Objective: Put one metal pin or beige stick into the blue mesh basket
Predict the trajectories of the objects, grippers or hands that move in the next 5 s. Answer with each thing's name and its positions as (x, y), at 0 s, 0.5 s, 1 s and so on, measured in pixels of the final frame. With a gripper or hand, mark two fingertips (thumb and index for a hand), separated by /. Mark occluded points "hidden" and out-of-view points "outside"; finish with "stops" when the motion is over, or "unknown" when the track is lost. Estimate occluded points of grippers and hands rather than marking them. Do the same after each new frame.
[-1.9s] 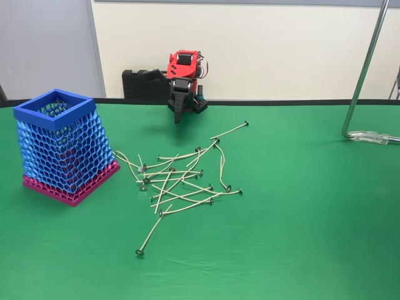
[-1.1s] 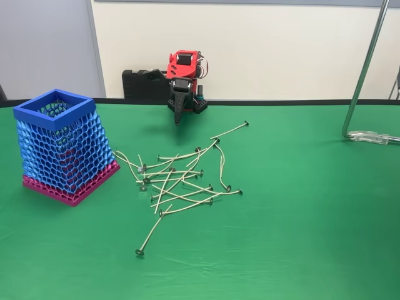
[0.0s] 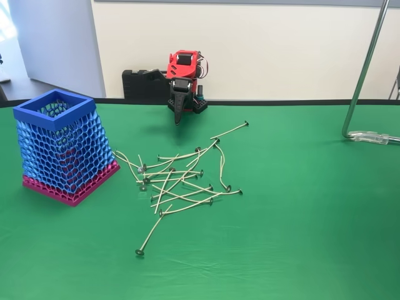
black robot gripper: (177, 124)/(177, 126) (176, 116)/(176, 117) (181, 101)/(181, 100) (184, 101)/(185, 102) (188, 110)/(189, 112) (194, 120)/(195, 121) (196, 127)/(198, 129) (196, 135)/(198, 137) (195, 138)/(200, 142) (194, 143)/(200, 146) (194, 146)/(199, 149)

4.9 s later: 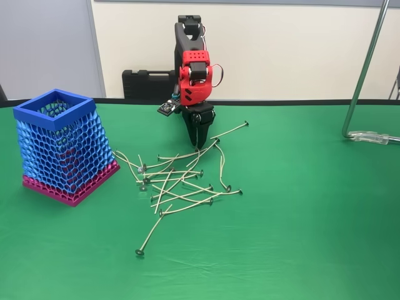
beige stick with metal base: (193, 164) (192, 163) (190, 145) (174, 113) (134, 57) (88, 28) (35, 44) hidden hidden hidden hidden
black robot gripper: (194, 146)/(199, 149) (194, 146)/(196, 148) (191, 133)/(193, 134) (179, 111)/(180, 112) (147, 71)/(147, 70) (105, 51)/(102, 48) (59, 70)/(57, 66) (47, 72)/(45, 67) (58, 70)/(57, 65) (119, 77)/(118, 75) (149, 96)/(148, 96)
human hand: outside outside outside (352, 56)/(346, 54) (342, 47)/(336, 47) (344, 47)/(339, 47) (347, 45)/(342, 45) (348, 49)/(343, 49) (349, 53)/(344, 53) (352, 52)/(348, 55) (372, 49)/(368, 52)

